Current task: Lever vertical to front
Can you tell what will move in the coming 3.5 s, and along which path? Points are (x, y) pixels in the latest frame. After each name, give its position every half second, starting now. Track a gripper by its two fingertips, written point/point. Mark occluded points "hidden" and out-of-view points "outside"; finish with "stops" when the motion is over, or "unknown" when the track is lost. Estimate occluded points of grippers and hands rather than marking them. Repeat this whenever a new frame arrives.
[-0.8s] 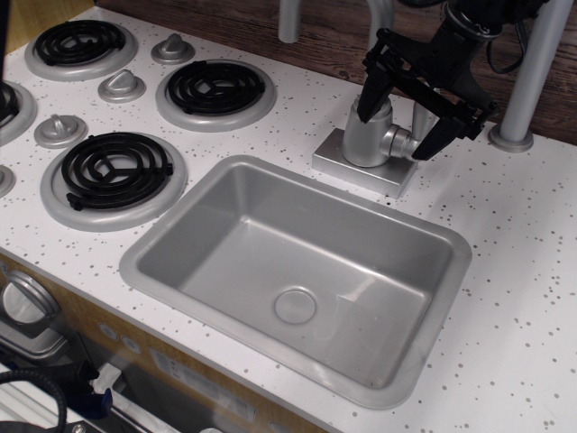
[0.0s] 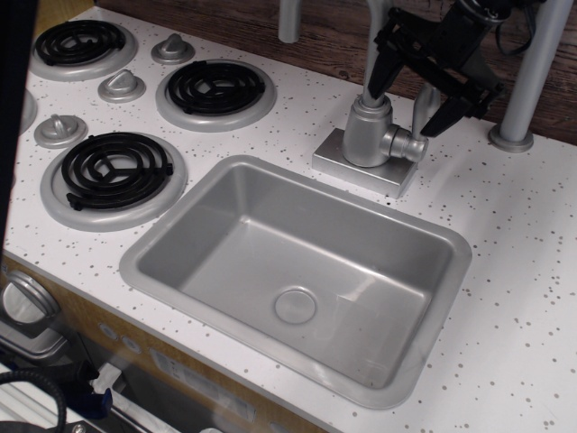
silver faucet lever: (421, 124) (421, 124) (421, 124) (417, 132) (409, 145) (409, 152) (405, 164) (404, 166)
black robot gripper: (374, 98)/(424, 135) (389, 99)/(439, 132) (403, 101)/(441, 125) (399, 121)/(427, 137) (388, 147)/(417, 162) (384, 164)/(415, 178) (379, 184)/(409, 196) (378, 185)/(410, 197)

